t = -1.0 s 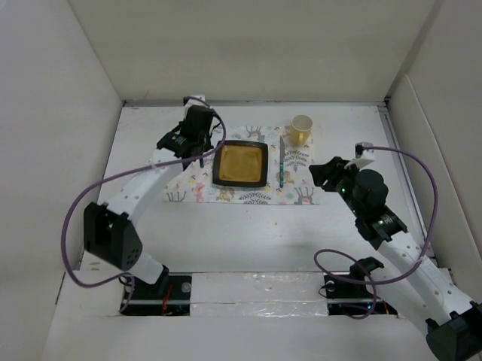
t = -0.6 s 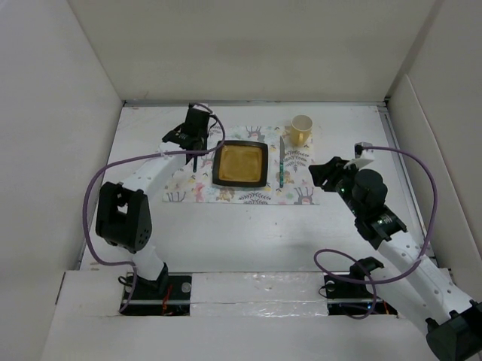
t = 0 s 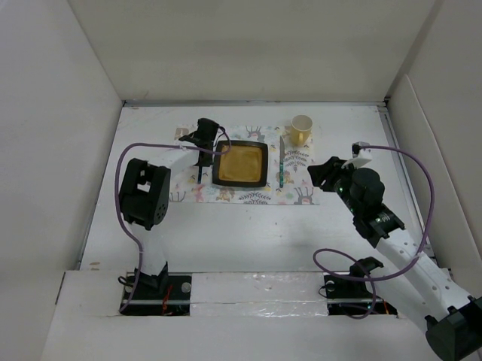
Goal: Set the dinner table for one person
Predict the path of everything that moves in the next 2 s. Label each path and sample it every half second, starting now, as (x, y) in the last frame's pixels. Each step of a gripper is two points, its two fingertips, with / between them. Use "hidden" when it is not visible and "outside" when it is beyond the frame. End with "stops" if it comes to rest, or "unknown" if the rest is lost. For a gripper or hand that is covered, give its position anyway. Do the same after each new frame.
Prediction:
robot's left gripper: (200, 163)/(203, 164) (197, 165)/(200, 165) (195, 163)/(198, 163) (182, 156)/(204, 157) (146, 125)/(165, 119)

